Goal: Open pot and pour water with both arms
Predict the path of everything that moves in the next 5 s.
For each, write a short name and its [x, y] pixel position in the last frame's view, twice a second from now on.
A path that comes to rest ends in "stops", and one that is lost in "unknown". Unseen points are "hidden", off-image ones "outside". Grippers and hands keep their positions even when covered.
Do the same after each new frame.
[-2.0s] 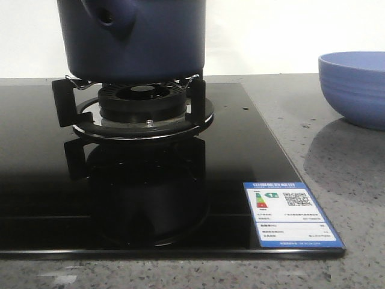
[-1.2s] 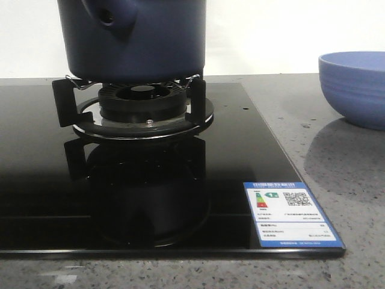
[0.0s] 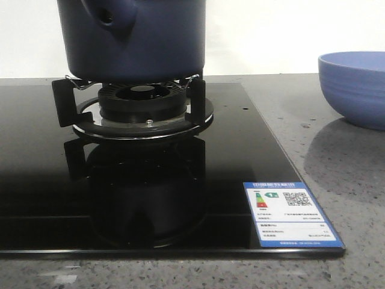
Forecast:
light blue bowl: [360, 90] [360, 90] [360, 90] [360, 90] [360, 90] [360, 89] [361, 89] [361, 89] [349, 33] hidden hidden

